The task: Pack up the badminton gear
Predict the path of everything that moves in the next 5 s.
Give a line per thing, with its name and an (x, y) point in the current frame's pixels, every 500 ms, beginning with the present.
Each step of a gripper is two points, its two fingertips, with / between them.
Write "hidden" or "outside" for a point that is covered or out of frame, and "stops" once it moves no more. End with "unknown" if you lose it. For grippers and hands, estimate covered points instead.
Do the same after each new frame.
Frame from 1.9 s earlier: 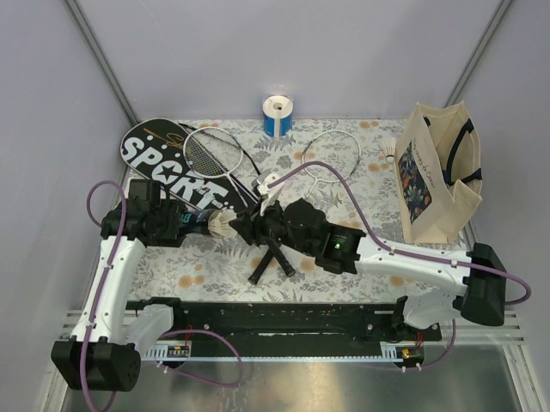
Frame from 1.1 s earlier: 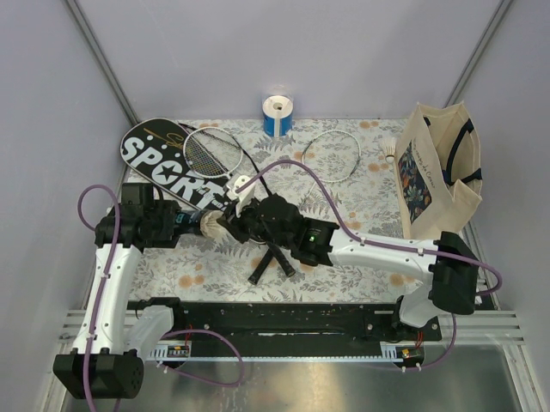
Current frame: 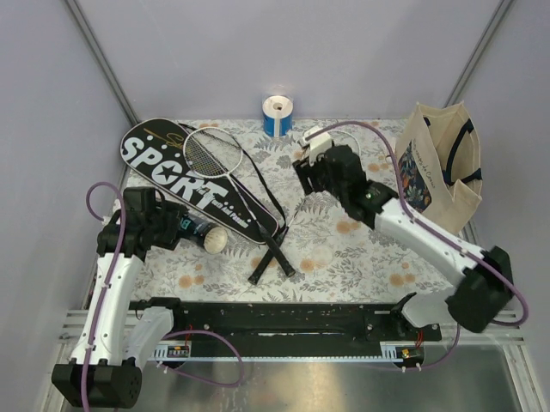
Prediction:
black shuttlecock tube: (178, 223) (179, 216) (182, 214) (183, 214) (182, 214) (180, 214) (177, 214) (175, 213) stops
white feather shuttlecock: (213, 239) (211, 256) (211, 256) (211, 256) (211, 256) stops
white feather shuttlecock: (388, 149) hidden hidden hidden hidden hidden hidden (388, 149) hidden hidden (383, 170)
robot's left gripper: (180, 233)/(186, 210) (179, 229)/(191, 209) (182, 226)/(195, 208) (182, 226)/(195, 209) (181, 226)/(195, 209) (178, 225)/(192, 207) (176, 226)/(189, 208) stops
robot's right gripper: (299, 175)/(318, 163) (339, 129)/(357, 120) (360, 143)/(379, 133) (369, 147)/(388, 136) (370, 150)/(385, 141) (356, 190)/(368, 185) (366, 192)/(380, 189) (367, 165)/(380, 162) (375, 156)/(388, 153) (374, 156)/(387, 154) (386, 165)/(387, 165)

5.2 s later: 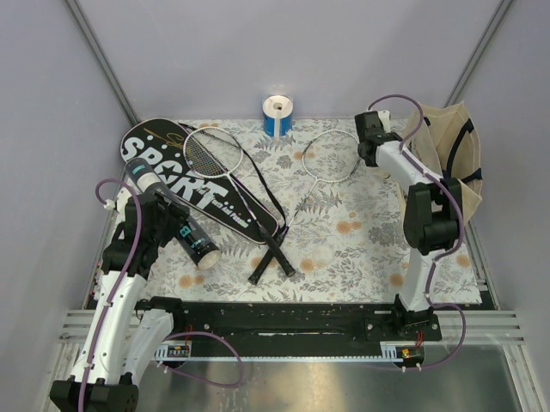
black shuttlecock tube: (173, 213) (178, 216) (180, 217) (183, 218) (185, 219) (185, 219) (185, 219) (183, 219) (181, 218) stops
white feather shuttlecock: (207, 257) (211, 257) (215, 250) (219, 243) (223, 237) hidden hidden hidden hidden hidden hidden
white feather shuttlecock: (383, 170) (331, 203) (300, 217) (268, 231) (237, 242) (234, 240) (232, 241) (224, 241) (220, 239) (220, 238) (220, 243)
robot's left gripper: (172, 226)/(185, 208) (179, 229)/(190, 210) (193, 230)/(200, 209) (202, 230)/(206, 207) (203, 232)/(207, 209) (203, 233)/(207, 210) (203, 233)/(207, 210) (199, 233)/(203, 210) stops
robot's right gripper: (387, 163)/(387, 163) (340, 199)/(340, 199) (323, 205)/(323, 205) (277, 230)/(277, 230) (241, 230)/(241, 230) (235, 234)/(242, 225) (242, 231)/(242, 231) (225, 228)/(225, 228) (223, 227)/(223, 227) (221, 226)/(221, 226) (235, 244)/(245, 230)

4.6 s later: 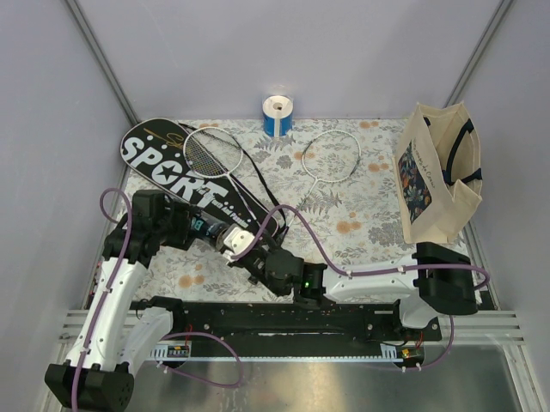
black shuttlecock tube: (179, 219) (180, 223) (181, 227) (182, 231) (182, 231) (181, 232) (185, 236) stops
white feather shuttlecock: (220, 238) (220, 245) (220, 253) (220, 259) (220, 260) (220, 260) (222, 259) (224, 258) (225, 258) hidden hidden
translucent round tube lid: (322, 255) (322, 255) (322, 255) (322, 255) (322, 253) (322, 251) (305, 229) (252, 253) (232, 254) (229, 258) (226, 257)
robot's left gripper: (197, 232)/(201, 209) (199, 233)/(203, 210) (190, 234)/(195, 211) (184, 242)/(191, 219) (183, 242)/(190, 220) (184, 243)/(191, 221) (190, 246)/(197, 224) (196, 249)/(204, 226) stops
robot's right gripper: (222, 228)/(223, 227) (241, 245)/(252, 230) (294, 236)/(305, 231) (330, 250)/(340, 249) (330, 256)/(336, 256) (335, 247)/(335, 247) (317, 223)/(317, 223) (259, 243)/(259, 243) (240, 241)/(240, 241) (238, 247)/(238, 247) (234, 245)/(235, 244)

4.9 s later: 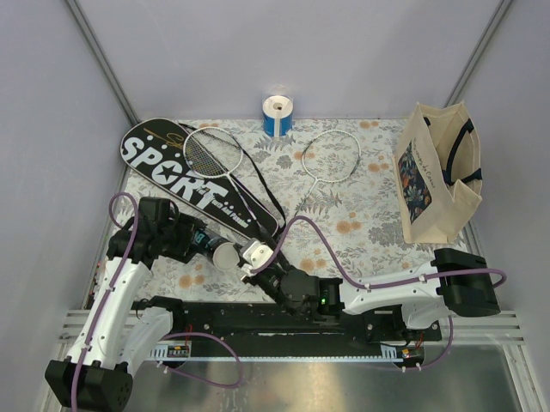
black shuttlecock tube: (188, 235) (189, 235) (191, 234) (193, 234) (196, 230) (204, 201) (214, 194) (216, 192) (217, 196) (207, 198) (219, 203)
translucent round tube lid: (226, 257) (228, 257) (221, 261) (219, 266) (217, 270) (214, 278) (218, 279) (221, 282) (229, 281) (263, 259) (272, 262)
robot's left gripper: (198, 248)/(205, 225) (200, 248)/(206, 226) (198, 248)/(205, 225) (194, 244)/(201, 222) (197, 240)/(205, 219) (206, 214)/(217, 205) (219, 206)/(226, 205) (224, 206)/(226, 207) (228, 209)/(228, 211) (229, 210)/(235, 208) (236, 211)/(241, 205)
robot's right gripper: (234, 244)/(234, 244) (232, 253)/(241, 242) (220, 261)/(230, 249) (219, 257)/(227, 249) (225, 275)/(238, 257) (243, 268)/(258, 251) (221, 270)/(239, 253) (213, 268)/(227, 251) (219, 262)/(229, 248) (246, 240)/(253, 231) (257, 242)/(264, 235)

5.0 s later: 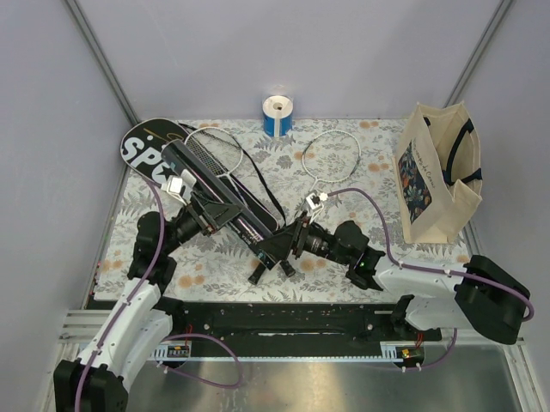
black shuttlecock tube: (221, 203) (246, 203) (302, 208) (345, 220) (365, 238) (380, 245) stops
translucent round tube lid: (272, 263) (293, 269) (330, 275) (348, 284) (349, 295) (368, 302) stops
white racket with black grip: (241, 200) (241, 200) (241, 200) (241, 200) (241, 200) (241, 200) (241, 200) (239, 201) (230, 208) (224, 222) (231, 229)
robot's left gripper: (236, 212)/(242, 205) (259, 212)/(266, 207) (304, 214)/(319, 209) (340, 228)/(358, 225) (334, 224)/(359, 220) (254, 191)/(282, 183) (189, 238)/(212, 217) (195, 238)/(217, 219) (208, 232)/(227, 215) (224, 224)/(234, 214) (233, 229)/(234, 228)
robot's right gripper: (258, 242)/(265, 235) (280, 244)/(288, 239) (343, 226)/(359, 226) (355, 227)/(374, 227) (348, 228)/(371, 231) (324, 245)/(351, 247) (271, 244)/(287, 239) (264, 251)/(276, 246) (266, 250)/(272, 247) (260, 265)/(266, 262) (248, 271)/(264, 262)

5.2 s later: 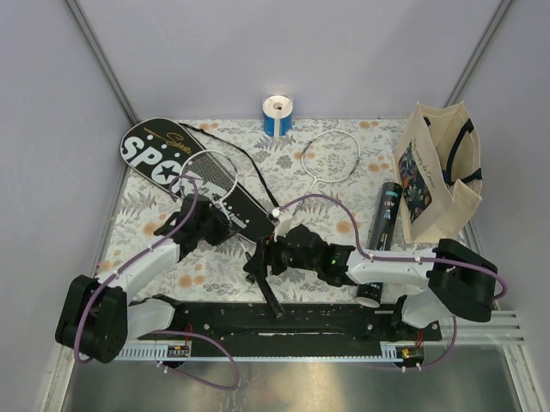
white racket with black grip: (234, 232) (235, 223) (263, 207) (302, 180) (316, 185) (315, 186) (300, 198) (278, 231) (277, 242) (261, 237) (240, 223)
black SPORT racket cover: (194, 179) (194, 179) (194, 179) (194, 179) (194, 178) (194, 178) (187, 186) (193, 197) (195, 204) (198, 208) (203, 210)
robot's left gripper: (236, 230)/(237, 230) (237, 224)/(238, 222) (221, 226)/(236, 210) (222, 205)/(234, 192) (231, 200)/(242, 191) (235, 196)/(235, 196) (218, 202)/(219, 202) (211, 215)/(212, 215) (211, 222)/(211, 222) (215, 229)/(215, 229) (224, 234)/(225, 234)
robot's right gripper: (244, 267)/(258, 260) (245, 268)/(249, 267) (263, 247)/(267, 247) (296, 233)/(300, 232) (312, 241)/(317, 240) (312, 241)/(317, 240) (305, 252)/(310, 251) (292, 277)/(295, 276) (289, 282)/(293, 282) (269, 272)/(272, 273) (242, 252)/(246, 253)

